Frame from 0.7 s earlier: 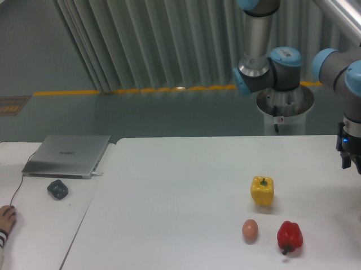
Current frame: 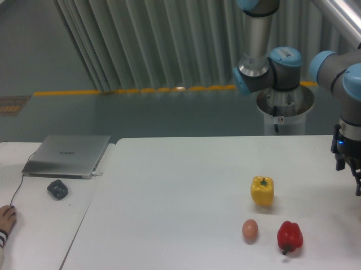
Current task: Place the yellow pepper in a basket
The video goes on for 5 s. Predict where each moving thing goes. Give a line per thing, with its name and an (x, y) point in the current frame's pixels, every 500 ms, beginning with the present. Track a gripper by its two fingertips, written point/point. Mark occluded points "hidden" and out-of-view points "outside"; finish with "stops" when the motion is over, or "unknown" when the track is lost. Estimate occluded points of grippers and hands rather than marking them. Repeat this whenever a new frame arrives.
yellow bell pepper: (262, 191) (262, 191) (262, 191) (262, 191) (262, 191) (262, 191) (262, 191) (262, 191) (286, 189) (315, 186) hidden
gripper: (360, 193)/(341, 170) (357, 194)/(335, 172) (335, 198)/(313, 176) (283, 200)/(272, 177) (271, 195)/(269, 170) (263, 195)/(263, 170) (264, 199)/(264, 175) (264, 199)/(264, 180) (272, 190)/(271, 175) (316, 185)/(310, 171) outside/(352, 178)

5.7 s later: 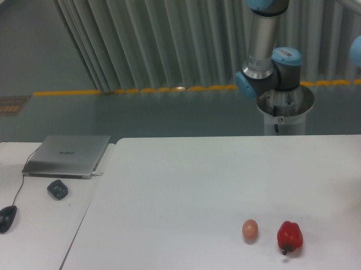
gripper: outside outside outside outside outside outside outside/(353, 164) (345, 184)/(325, 162) (322, 182)/(306, 159) (309, 184)/(296, 161) (303, 188)/(292, 164)

